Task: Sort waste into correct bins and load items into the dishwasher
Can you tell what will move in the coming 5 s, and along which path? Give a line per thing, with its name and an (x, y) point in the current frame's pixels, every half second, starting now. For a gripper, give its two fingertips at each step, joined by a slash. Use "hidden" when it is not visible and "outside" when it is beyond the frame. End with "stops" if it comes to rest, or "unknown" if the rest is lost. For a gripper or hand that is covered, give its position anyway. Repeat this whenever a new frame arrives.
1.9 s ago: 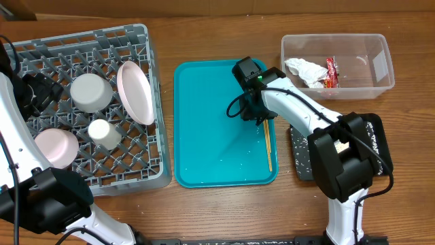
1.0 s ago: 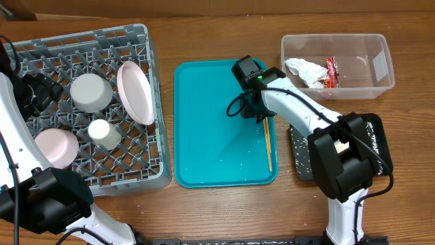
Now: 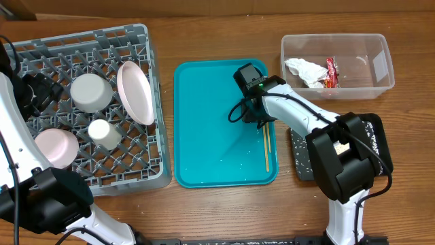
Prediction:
wooden chopstick: (264, 135) (257, 137) (228, 133) (200, 130) (175, 125) (152, 120) (133, 111) (126, 117) stops
robot's right gripper: (253, 116)/(265, 115) (256, 119)/(257, 119) (255, 113)/(255, 113) (202, 96)/(202, 96) (165, 111)/(165, 111) (148, 96)/(148, 96) (119, 82)/(121, 82) (118, 92)/(121, 91) (176, 76)/(192, 75) (258, 72)/(270, 73) (253, 103)/(262, 103)

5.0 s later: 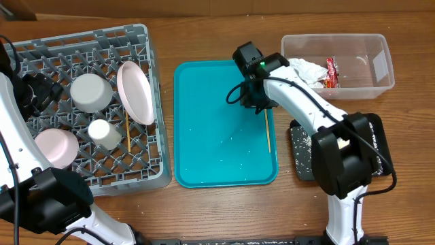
wooden chopstick: (266, 116) (266, 116) (266, 116) (264, 117) (259, 119) (263, 121) (264, 121) (264, 121) (263, 121) (254, 115) (209, 84)
robot's right gripper: (253, 103)/(262, 103) (256, 107)/(265, 107) (260, 107)/(269, 107) (257, 108)/(265, 108) (258, 111)/(259, 111) (235, 77)/(236, 77) (253, 101)/(262, 101) (257, 115)/(266, 115) (259, 117)/(265, 117) (262, 119)/(262, 119) (209, 74)/(209, 74)

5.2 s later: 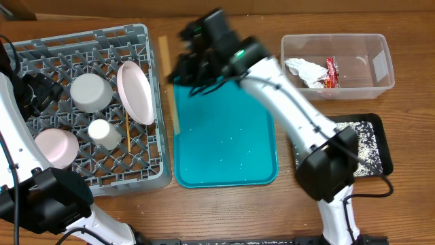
wooden chopstick: (170, 86) (141, 99) (114, 111) (125, 127) (138, 144) stops
robot's right gripper: (166, 83)/(166, 83) (115, 110)/(115, 110) (114, 109)/(115, 108) (112, 110)/(117, 109) (128, 106)/(140, 103) (223, 46)/(257, 50) (304, 83)/(345, 94) (326, 131)/(371, 139) (337, 155)/(381, 157) (342, 145)/(385, 153) (325, 142)/(360, 145)

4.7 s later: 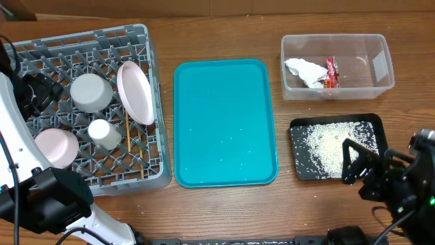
robot's left gripper: (30, 132)/(57, 101) (30, 132)/(57, 101) (30, 132)/(57, 101) (30, 132)/(57, 101) (30, 132)/(57, 101) (30, 132)/(57, 101) (30, 132)/(57, 101) (30, 132)/(57, 101) (32, 133)/(61, 103) (60, 140)/(90, 113) (91, 173)/(120, 149)
robot's right gripper: (345, 143)/(386, 152) (320, 143)/(354, 143) (310, 141)/(344, 132) (304, 140)/(340, 129) (307, 142)/(345, 134) (319, 138)/(356, 136) stops

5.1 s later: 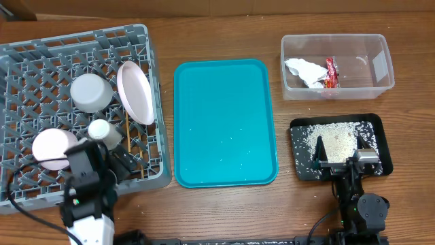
wooden chopstick: (126, 117) (128, 108) (126, 105) stops
wooden chopstick: (140, 144) (147, 129) (147, 122) stops
teal tray: (225, 123) (231, 122) (234, 121) stops
robot's left gripper: (95, 179)/(123, 156) (114, 152)/(145, 143) (124, 146)/(158, 145) (120, 135)/(157, 139) (117, 145)/(152, 143) stops

